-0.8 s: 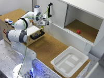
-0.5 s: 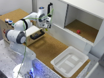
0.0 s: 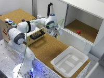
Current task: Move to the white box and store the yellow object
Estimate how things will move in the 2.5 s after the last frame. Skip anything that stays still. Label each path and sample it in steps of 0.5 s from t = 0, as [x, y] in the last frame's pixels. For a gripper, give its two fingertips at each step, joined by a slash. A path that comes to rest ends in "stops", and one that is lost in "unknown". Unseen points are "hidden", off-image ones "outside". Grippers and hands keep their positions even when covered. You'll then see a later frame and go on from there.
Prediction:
yellow cube: [57, 37] [69, 48] hidden [70, 61] stops
gripper: [57, 36]/[56, 35] [69, 47]/[68, 46] [71, 56]/[71, 55] [70, 60]/[71, 58] [70, 60]/[71, 56] [71, 52]/[71, 46]

